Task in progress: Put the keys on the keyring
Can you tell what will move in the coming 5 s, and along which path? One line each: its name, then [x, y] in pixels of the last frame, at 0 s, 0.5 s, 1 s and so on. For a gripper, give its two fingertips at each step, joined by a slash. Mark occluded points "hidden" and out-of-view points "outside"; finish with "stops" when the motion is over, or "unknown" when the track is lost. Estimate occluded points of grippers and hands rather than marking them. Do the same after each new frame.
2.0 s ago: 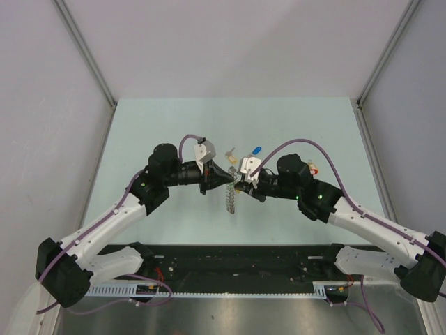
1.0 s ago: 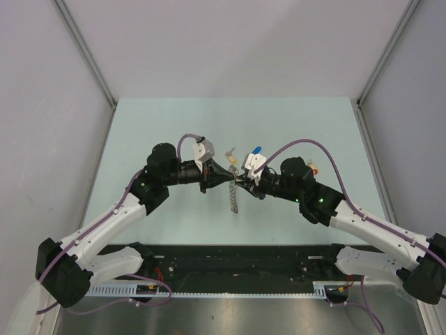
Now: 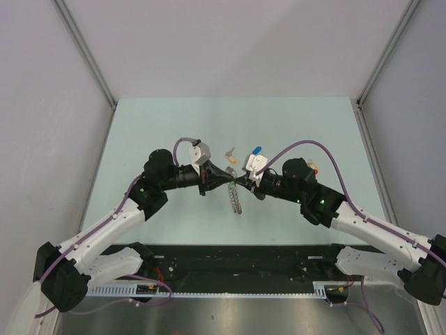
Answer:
metal disc with keyrings: [234, 191] [236, 198] [236, 203] [236, 206] [235, 206] [234, 205] [235, 206] [233, 205] [233, 210] stops
key with green tag: [233, 185] [234, 193] [233, 197] [233, 200] [232, 201] [231, 200] [229, 200] [229, 201] [229, 204] stops
robot's left gripper: [233, 177]/[233, 177] [230, 174]/[232, 184] [231, 184]/[231, 190] [233, 191]/[233, 194] [235, 193]/[235, 195] [232, 189]/[232, 189] [227, 175]/[227, 175] [226, 179]/[227, 191] [232, 193]/[232, 199] [233, 199]/[233, 201] [232, 198]/[232, 198]
robot's right gripper: [235, 179]/[235, 179] [238, 184]/[238, 184] [238, 190]/[238, 190] [237, 194]/[237, 194] [237, 194]/[237, 194] [237, 191]/[237, 191] [235, 193]/[235, 193] [235, 193]/[235, 193] [234, 197]/[234, 197] stops

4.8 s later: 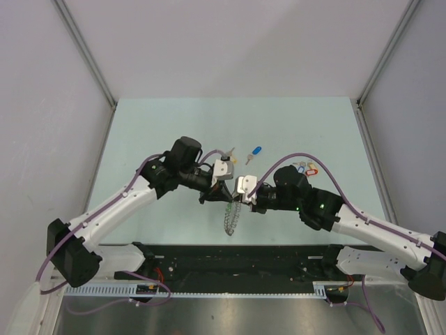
metal disc with keyrings: [233, 212] [233, 208] [230, 201] [223, 200] [226, 205] [227, 211] [229, 211] stops
key with green tag: [229, 207] [229, 203] [228, 199] [224, 195] [225, 200] [225, 205] [221, 217] [212, 224] [208, 226] stops
key with solid yellow tag: hidden [238, 198] [236, 196] [230, 193] hidden hidden hidden hidden hidden hidden hidden
robot's left gripper: [232, 200]/[232, 200] [233, 194]/[233, 194] [232, 183]/[232, 183] [230, 179]/[230, 179] [220, 169]/[224, 180] [226, 185]/[226, 195] [229, 192]/[229, 198] [229, 193]/[229, 198] [228, 195]/[228, 201] stops
robot's right gripper: [234, 199]/[234, 199] [236, 197]/[236, 197] [232, 191]/[232, 191] [227, 189]/[227, 189] [230, 195]/[230, 195] [231, 197]/[231, 197] [231, 199]/[231, 199] stops

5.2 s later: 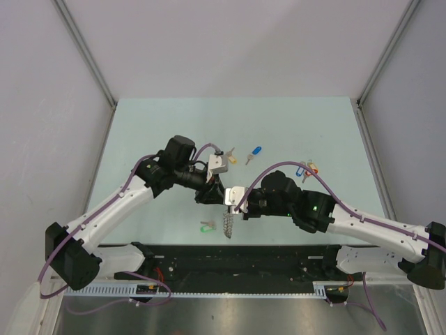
metal disc with keyrings: [229, 214] [228, 216] [228, 214] [228, 213] [228, 211] [227, 211] [228, 209] [230, 202] [217, 188] [210, 180] [220, 185]
key with solid yellow tag: hidden hidden hidden hidden hidden [233, 204] [235, 204] [235, 193] [222, 180] [222, 181] [239, 194]
robot's left gripper: [228, 197]/[228, 203] [228, 198]/[228, 205] [228, 200]/[228, 205] [229, 203]/[229, 203] [228, 197]/[228, 197] [227, 193]/[227, 193] [223, 179]/[228, 188] [190, 159]/[209, 174] [163, 161]/[187, 168] [152, 161]/[178, 166] [151, 161]/[177, 166]
robot's right gripper: [230, 202]/[230, 202] [230, 202]/[230, 202] [231, 202]/[231, 202] [231, 201]/[231, 201] [234, 199]/[234, 199] [231, 200]/[231, 200] [232, 198]/[232, 198] [237, 191]/[237, 191] [213, 168]/[213, 168] [219, 185]/[219, 185] [238, 193]/[239, 192]

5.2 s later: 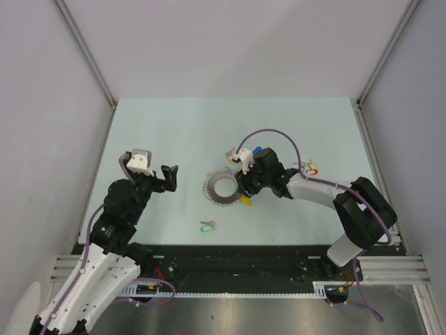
key with solid yellow tag: [245, 199] [245, 199] [245, 199] [245, 199] [245, 199] [245, 199] [245, 199] [245, 199] [243, 200] [233, 206] [233, 206]
robot's left gripper: [150, 161]/[176, 165] [148, 161]/[174, 164] [139, 163]/[165, 162] [129, 165]/[155, 160] [126, 164]/[153, 159] [125, 168]/[152, 163] [133, 170]/[159, 168] [137, 171]/[163, 169] stops
robot's right gripper: [239, 190]/[244, 184] [247, 169]/[259, 162] [267, 147]/[291, 143] [287, 140]/[311, 142] [280, 147]/[303, 146] [259, 170]/[281, 164] [238, 204]/[253, 197] [245, 192]/[254, 191] [244, 189]/[248, 189] [227, 201]/[230, 200] [238, 193]/[241, 191]

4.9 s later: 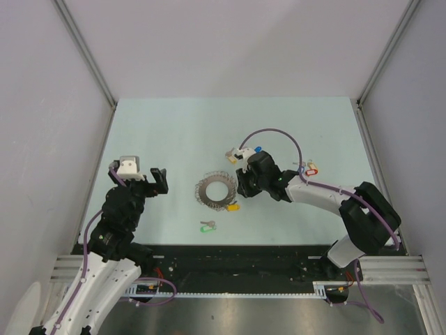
key with solid yellow tag: [233, 206] [233, 206] [233, 206] [233, 206] [233, 206] [231, 207] [224, 208] stops
robot's right gripper: [238, 191]/[241, 189] [230, 201]/[232, 199] [224, 195]/[225, 190] [227, 200]/[227, 195] [229, 202]/[229, 201] [227, 197]/[227, 197] [225, 200]/[225, 200] [223, 198]/[226, 194] [219, 198]/[220, 194] [221, 202]/[222, 199] [222, 204]/[222, 201]

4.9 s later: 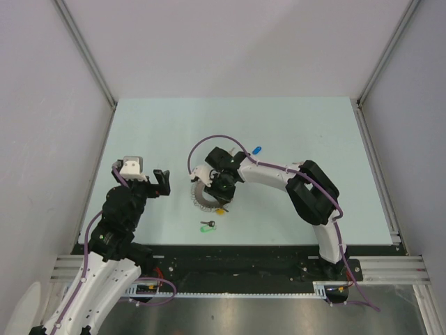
metal disc with keyrings: [212, 192] [212, 192] [213, 192] [222, 191] [226, 181] [233, 172] [239, 169] [237, 174] [230, 183] [233, 179] [234, 180]
key with solid yellow tag: [222, 209] [222, 209] [222, 211] hidden [227, 188] [232, 183] [240, 181] [239, 179] [232, 181] [237, 183] [238, 185]
robot's left gripper: [141, 170]/[167, 170] [142, 170]/[168, 171] [143, 170]/[169, 171] [158, 164]/[182, 172] [189, 159]/[206, 175] [220, 166]/[229, 186] [238, 176]/[245, 196] [213, 163]/[225, 185] [219, 160]/[226, 169] [228, 165]/[232, 173] [231, 166]/[232, 168]
robot's right gripper: [222, 204]/[223, 201] [221, 204]/[221, 202] [222, 199]/[222, 199] [223, 177]/[223, 177] [228, 169]/[228, 169] [230, 162]/[230, 162] [230, 158]/[230, 158] [236, 155]/[236, 155] [234, 157]/[234, 157] [233, 160]/[233, 160] [231, 162]/[231, 162]

